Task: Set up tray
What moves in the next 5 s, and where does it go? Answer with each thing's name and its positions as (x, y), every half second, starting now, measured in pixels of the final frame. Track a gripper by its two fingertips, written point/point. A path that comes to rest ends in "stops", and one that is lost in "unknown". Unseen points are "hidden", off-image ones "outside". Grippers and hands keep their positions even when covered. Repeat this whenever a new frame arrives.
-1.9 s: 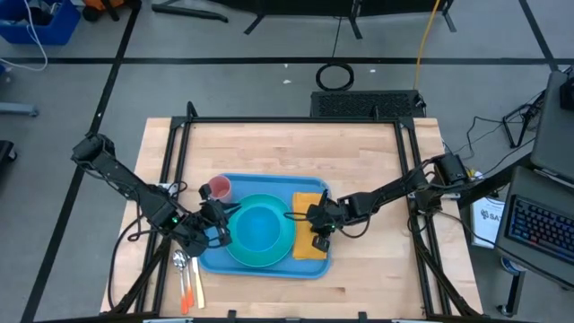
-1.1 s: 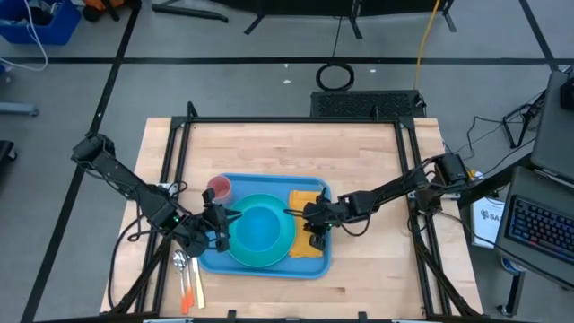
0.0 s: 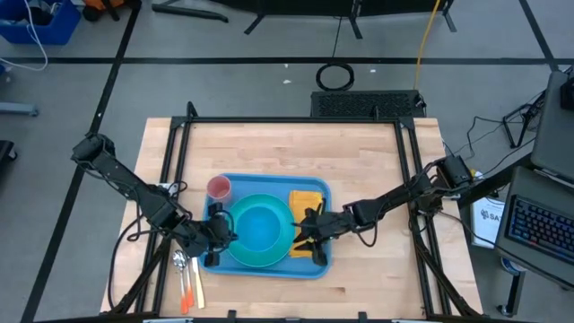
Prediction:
robot's left gripper: (239, 237)/(239, 239) (232, 248)/(232, 250) (216, 268)/(215, 271) (213, 269)/(214, 271) (213, 273)/(215, 274) (213, 279)/(213, 279) (198, 276)/(198, 276) (194, 279)/(198, 280) (192, 284)/(200, 286) stops
robot's right gripper: (294, 248)/(293, 242) (294, 263)/(291, 258) (291, 256)/(288, 250) (284, 208)/(283, 202) (288, 191)/(288, 185) (290, 200)/(289, 193) stops

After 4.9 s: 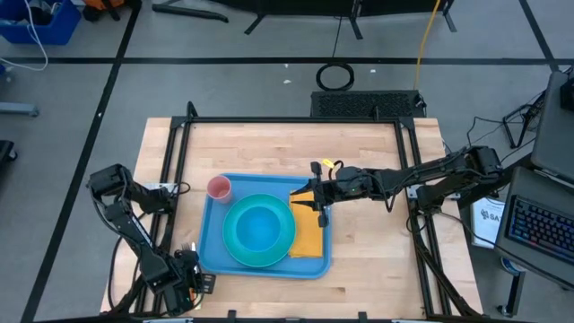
table knife with cream handle: (197, 276) (197, 276) (197, 276) (196, 275) (196, 273) (196, 271) (196, 264) (196, 257) (196, 253) stops
robot's left gripper: (195, 284)/(202, 286) (198, 283)/(200, 284) (198, 282)/(200, 282) (196, 280)/(199, 280) (193, 271)/(196, 271) (189, 271)/(191, 272) (188, 258)/(191, 258) (191, 252)/(191, 252) (193, 263)/(197, 263) stops

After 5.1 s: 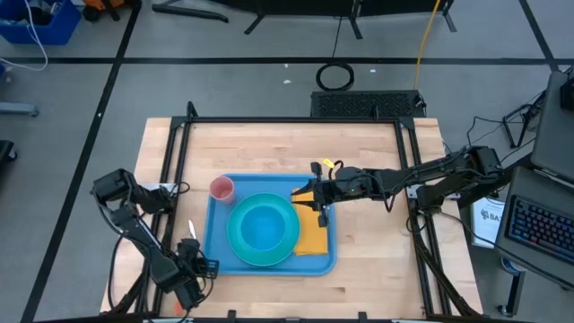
table knife with cream handle: (196, 251) (197, 259) (197, 248) (197, 238) (205, 232) (214, 227) (223, 221) (233, 219) (243, 217) (270, 219) (308, 222)
robot's left gripper: (191, 264)/(201, 265) (194, 265)/(198, 266) (190, 256)/(194, 257) (190, 249)/(194, 249) (191, 241)/(195, 242) (207, 233)/(211, 234) (215, 234)/(218, 235) (233, 233)/(236, 236) (242, 227)/(244, 230) (264, 231)/(267, 235) (291, 237)/(293, 242)
robot's right gripper: (291, 201)/(291, 195) (291, 201)/(291, 195) (291, 201)/(291, 195) (291, 201)/(291, 195) (291, 201)/(291, 195) (291, 201)/(291, 195) (291, 201)/(291, 195) (298, 200)/(297, 194) (308, 224)/(305, 218) (310, 236)/(306, 230) (313, 246)/(302, 231)

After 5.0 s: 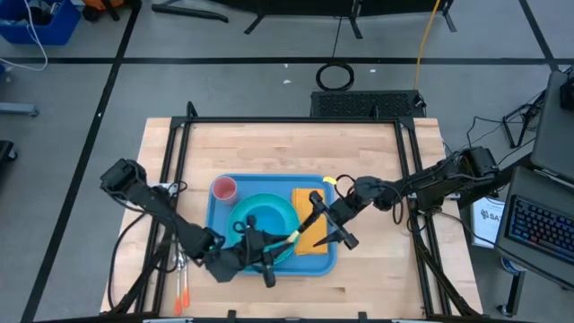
table knife with cream handle: (308, 222) (319, 226) (326, 229) (326, 229) (326, 229) (321, 226) (311, 221) (311, 215) (312, 208) (310, 214) (308, 220)
robot's left gripper: (291, 237)/(293, 242) (303, 241)/(303, 246) (309, 240)/(309, 244) (311, 239)/(311, 244) (311, 240)/(311, 245) (309, 237)/(310, 249) (302, 238)/(303, 253) (287, 227)/(290, 241) (281, 221)/(283, 236) (267, 212)/(269, 227) (260, 207)/(264, 222)
robot's right gripper: (313, 246)/(302, 231) (318, 252)/(307, 237) (314, 247)/(305, 232) (312, 244)/(306, 234) (312, 244)/(310, 241) (308, 237)/(306, 235) (303, 230)/(301, 228) (300, 221)/(299, 219) (311, 208)/(311, 206) (310, 217)/(311, 217) (304, 231)/(305, 230)

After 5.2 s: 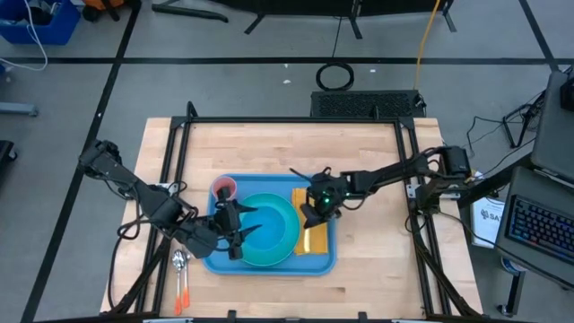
robot's left gripper: (260, 209)/(263, 224) (258, 210)/(261, 225) (257, 211)/(260, 226) (257, 211)/(260, 225) (257, 211)/(260, 226) (256, 213)/(259, 228) (254, 214)/(257, 229) (247, 214)/(251, 227) (233, 223)/(241, 233) (225, 239)/(234, 246) (210, 253)/(221, 257)
robot's right gripper: (304, 228)/(306, 228) (307, 227)/(309, 227) (306, 227)/(307, 227) (305, 226)/(308, 226) (304, 226)/(308, 226) (300, 224)/(303, 225) (294, 221)/(294, 221) (288, 209)/(288, 208) (283, 190)/(283, 190) (284, 181)/(284, 181) (284, 179)/(284, 179)

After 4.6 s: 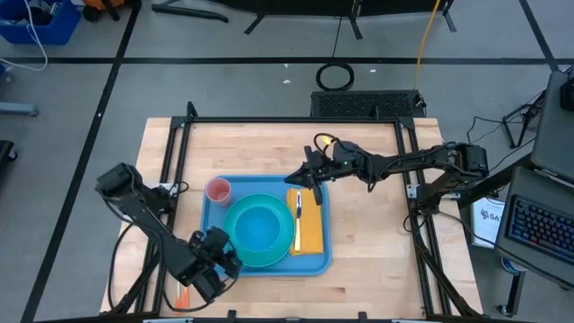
robot's left gripper: (225, 242)/(234, 249) (205, 255)/(216, 258) (186, 267)/(198, 269) (175, 274)/(187, 275) (174, 284)/(186, 286) (173, 280)/(183, 281) (176, 281)/(181, 282) (177, 279)/(177, 279) (172, 282)/(181, 283) (171, 287)/(179, 288) (172, 291)/(176, 291)
robot's right gripper: (284, 180)/(284, 180) (284, 179)/(284, 179) (284, 179)/(284, 179) (284, 176)/(284, 176) (284, 176)/(284, 176) (284, 180)/(284, 180) (284, 186)/(284, 186) (284, 191)/(284, 191) (284, 197)/(284, 197) stops

